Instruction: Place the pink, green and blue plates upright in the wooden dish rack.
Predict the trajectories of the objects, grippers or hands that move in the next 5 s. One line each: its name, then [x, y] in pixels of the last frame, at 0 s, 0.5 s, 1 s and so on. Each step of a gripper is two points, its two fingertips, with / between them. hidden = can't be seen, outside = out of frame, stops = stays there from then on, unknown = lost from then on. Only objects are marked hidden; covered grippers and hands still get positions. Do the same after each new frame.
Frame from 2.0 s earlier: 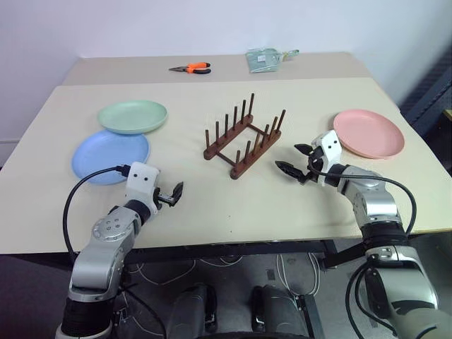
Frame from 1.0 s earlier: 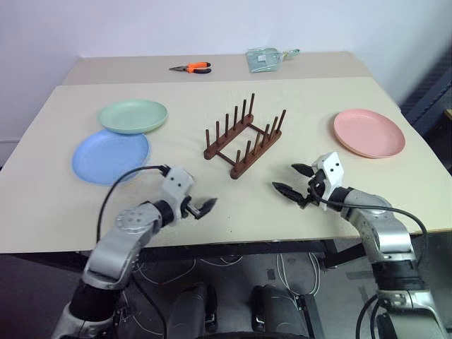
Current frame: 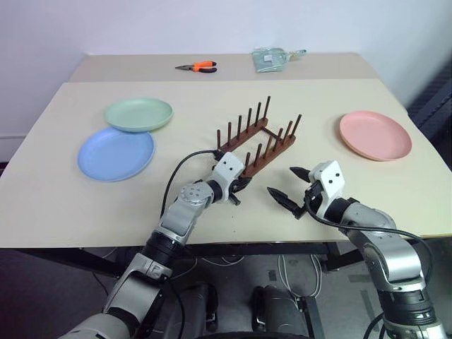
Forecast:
wooden dish rack: [257, 141] [259, 146] [261, 151] [262, 140] [260, 139] [266, 133] [265, 132] [264, 132] [263, 132] [263, 132] [268, 131]
pink plate: [376, 136] [374, 135] [372, 135] [372, 135] [369, 133] [369, 133] [369, 133] [369, 133] [381, 128] [346, 78] [302, 81]
blue plate: [117, 153] [115, 154] [114, 155] [114, 155] [111, 156] [111, 156] [110, 156] [108, 157] [108, 157] [108, 157] [114, 154]
left gripper: [252, 177]/[239, 171] [241, 189]/[231, 181] [230, 201]/[222, 191] [230, 169]/[220, 165] [223, 182]/[214, 173] [237, 162]/[227, 158] [236, 173]/[227, 167] [235, 184]/[226, 176] [237, 189]/[229, 180] [230, 184]/[221, 176] [237, 179]/[228, 169]
right gripper: [267, 187]/[290, 168] [281, 187]/[293, 176] [295, 187]/[297, 184] [290, 162]/[293, 160] [297, 171]/[300, 169] [352, 150]/[355, 138] [352, 149]/[354, 138] [351, 147]/[353, 138] [349, 145]/[351, 139] [332, 101]/[337, 96] [311, 78]/[316, 76]

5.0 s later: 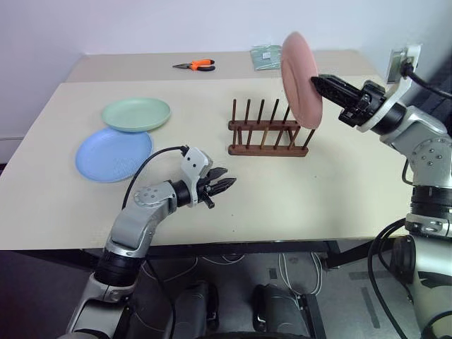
pink plate: [302, 81] [306, 90] [308, 99] [307, 107] [315, 108] [311, 106] [310, 106] [310, 106] [307, 106] [302, 104] [304, 104]
green plate: [136, 114] [136, 114] [136, 114] [133, 115] [140, 111] [146, 102] [168, 91] [202, 89] [236, 77] [277, 61] [277, 84]
blue plate: [114, 154] [114, 154] [114, 154] [111, 155] [117, 149] [112, 148] [109, 149] [109, 149] [107, 150] stops
left gripper: [237, 179]/[228, 169] [223, 166]/[207, 158] [207, 147]/[180, 141] [152, 121]/[119, 121] [138, 115]/[128, 126] [129, 115]/[128, 124] [138, 99]/[135, 109] [157, 81]/[150, 93] [140, 61]/[132, 71] [201, 172]/[184, 164] [218, 177]/[202, 168]
right gripper: [311, 78]/[316, 76] [324, 66]/[338, 61] [339, 45]/[365, 38] [320, 59]/[355, 32] [245, 155]/[263, 123] [233, 182]/[248, 151] [234, 170]/[246, 145] [236, 148]/[240, 133] [240, 121]/[239, 115] [270, 79]/[275, 77] [271, 92]/[276, 90]

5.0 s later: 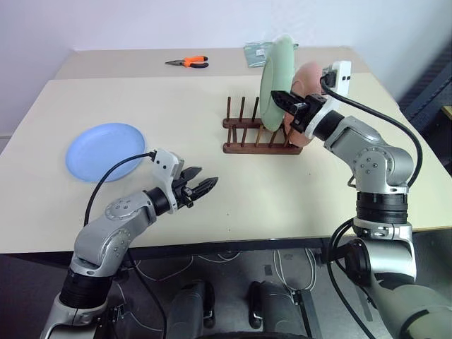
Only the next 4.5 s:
pink plate: [304, 104] [304, 104] [311, 106] [313, 106] [306, 105] [308, 105] [312, 106] [303, 103] stops
green plate: [277, 84] [273, 103] [278, 103] [280, 103] [274, 103] [276, 103] [280, 103] [272, 102] stops
blue plate: [106, 152] [106, 152] [110, 150] [126, 142] [203, 98] [223, 75] [231, 49] [251, 73] [246, 66] [244, 101]
left gripper: [218, 177]/[202, 168] [217, 165]/[191, 156] [94, 151]/[92, 172] [96, 153]/[95, 160] [161, 100]/[159, 107] [158, 104]/[146, 113] [131, 126]/[102, 139] [165, 132]/[129, 137] [187, 146]/[150, 146] [195, 151]/[158, 148]
right gripper: [271, 92]/[276, 90] [261, 80]/[286, 56] [230, 126]/[249, 84] [222, 157]/[239, 119] [222, 148]/[225, 116] [223, 101]/[224, 96] [222, 53]/[228, 52] [246, 60]/[251, 59] [242, 48]/[247, 47] [237, 76]/[244, 74]

